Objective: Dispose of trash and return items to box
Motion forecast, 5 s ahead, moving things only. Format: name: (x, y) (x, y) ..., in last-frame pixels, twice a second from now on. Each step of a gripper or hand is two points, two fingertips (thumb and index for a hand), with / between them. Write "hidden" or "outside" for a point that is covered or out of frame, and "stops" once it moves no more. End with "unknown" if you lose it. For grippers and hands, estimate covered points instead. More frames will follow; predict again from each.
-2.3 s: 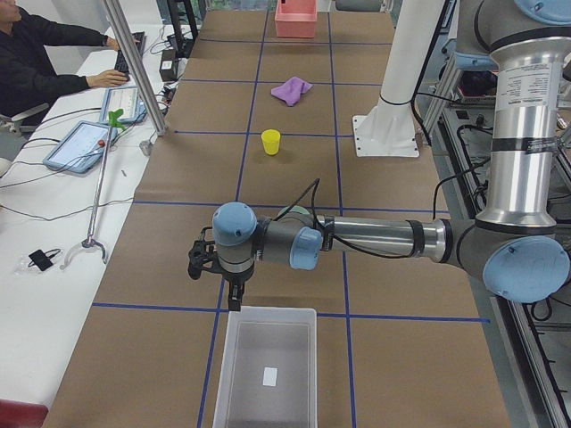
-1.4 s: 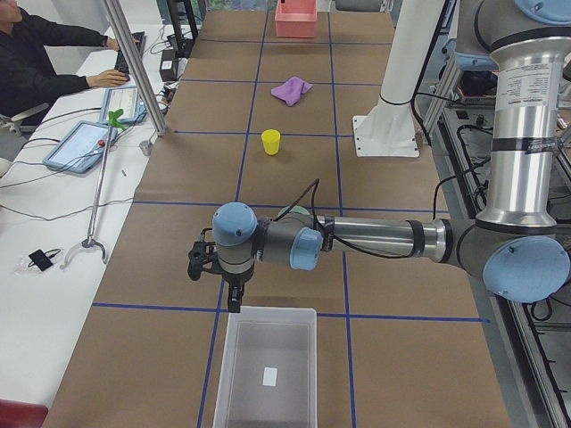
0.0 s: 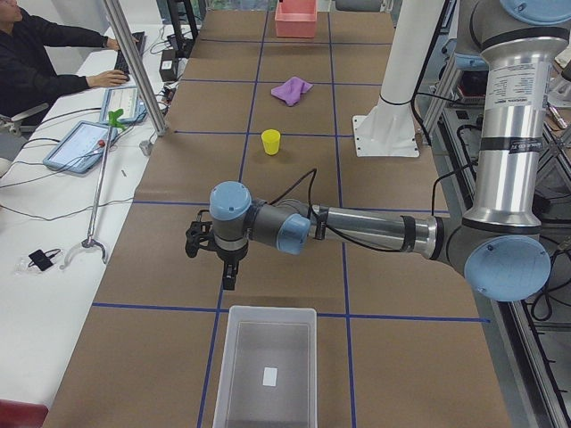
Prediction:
purple cloth: (291, 90) (291, 90) (291, 90) (291, 90) (291, 90) (291, 90) (289, 89) (285, 84) (278, 68) (271, 46) (271, 30)
robot's left gripper: (231, 286)/(235, 257) (245, 247)/(246, 221) (252, 225)/(251, 200) (253, 212)/(250, 189) (254, 210)/(251, 186) (255, 211)/(253, 188) (257, 227)/(257, 204) (262, 244)/(263, 220) (271, 249)/(272, 225) (283, 243)/(284, 221) (287, 237)/(287, 227)
robot's right gripper: (282, 2)/outside (282, 10)/(281, 4) (282, 32)/(279, 27) (286, 56)/(281, 49) (292, 78)/(285, 71) (296, 87)/(288, 81) (294, 87)/(293, 86) (290, 80)/(290, 80) (275, 53)/(275, 53) (269, 28)/(269, 28) (271, 13)/(271, 13)

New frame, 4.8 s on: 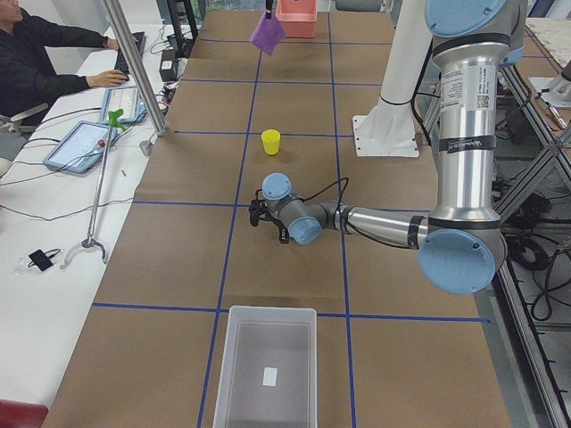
purple cloth: (268, 34) (276, 25) (284, 15) (292, 6) (294, 12) (295, 18) stops
pale green bowl: hidden hidden hidden hidden hidden (234, 271) hidden hidden hidden hidden (274, 396)
human hand on the left: (118, 72)/(128, 77) (116, 71)/(125, 75) (114, 70)/(122, 74) (111, 69)/(120, 72) (102, 63)/(109, 67) (93, 59)/(99, 62) stops
human hand on the right: (117, 50)/(124, 47) (117, 50)/(124, 47) (117, 50)/(124, 47) (117, 50)/(124, 47) (106, 53)/(111, 54) (96, 55)/(99, 61) (96, 55)/(98, 61) (96, 55)/(97, 60) (96, 53)/(99, 58) stops
robot's left gripper: (286, 242)/(287, 222) (288, 228)/(288, 227) (287, 212)/(287, 211) (270, 217)/(270, 216) (247, 245)/(247, 244) (233, 291)/(233, 290) (239, 332)/(239, 331) (262, 362)/(262, 361) (275, 381)/(275, 380) (280, 403)/(280, 402) (264, 403)/(260, 380)
robot's right gripper: (270, 20)/(270, 20) (274, 3)/(274, 3) outside outside outside outside outside stops

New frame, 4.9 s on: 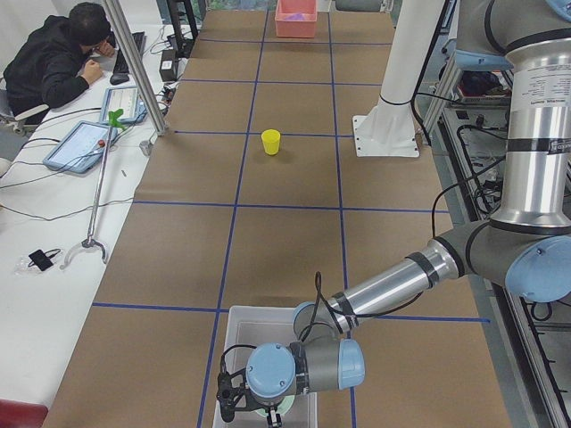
yellow cup: (271, 142) (271, 142) (271, 142) (271, 142) (271, 142) (271, 142) (271, 142) (271, 142) (271, 142) (260, 143) (247, 145)
human hand on the left: (92, 61)/(99, 63) (91, 60)/(98, 62) (91, 59)/(97, 61) (89, 59)/(95, 61) (86, 60)/(91, 66) (65, 83)/(71, 88) (54, 95)/(60, 99) (52, 96)/(58, 100) stops
human hand on the right: (96, 49)/(101, 53) (96, 50)/(99, 55) (95, 52)/(96, 57) (92, 54)/(93, 60) (85, 57)/(90, 63) (65, 79)/(71, 84) (55, 91)/(60, 96) (53, 93)/(58, 98) stops
robot's left gripper: (270, 407)/(267, 388) (237, 343)/(234, 304) (235, 225)/(229, 195) (251, 166)/(244, 143) (265, 156)/(257, 137) (269, 145)/(261, 129) (273, 151)/(266, 135) (278, 155)/(271, 140) (278, 152)/(274, 144) (275, 139)/(275, 139) (261, 131)/(261, 131)
robot's right gripper: outside outside outside outside (287, 0)/outside (285, 7)/(287, 0) stops

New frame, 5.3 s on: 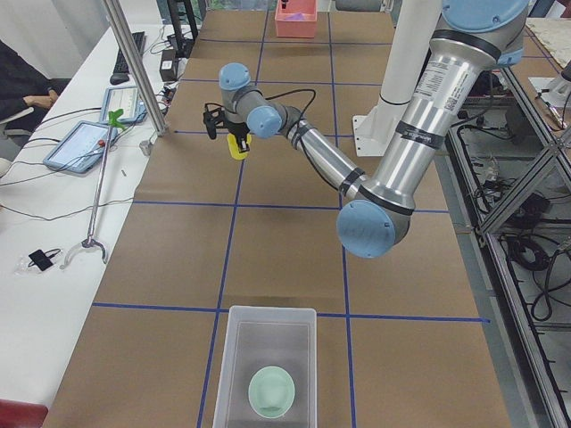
yellow cup: (238, 146) hidden hidden hidden hidden hidden hidden (276, 341) stops
robot's left gripper: (243, 151)/(243, 150) (231, 211)/(231, 210) (248, 281)/(248, 280) (259, 329)/(259, 328) (263, 342)/(263, 341) (272, 343)/(272, 342) (278, 346)/(277, 345) (278, 351)/(276, 341) (264, 352)/(265, 319) (237, 321)/(243, 286) (239, 293)/(245, 260)

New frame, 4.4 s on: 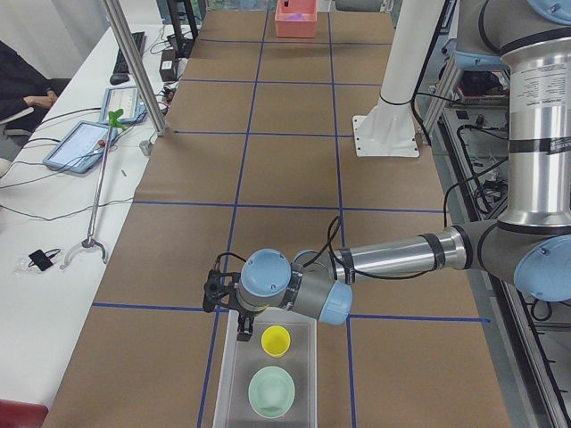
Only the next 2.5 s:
robot's left gripper: (243, 332)/(247, 297) (235, 300)/(242, 267) (244, 287)/(247, 255) (245, 289)/(248, 257) (245, 292)/(248, 261) (245, 294)/(248, 262)

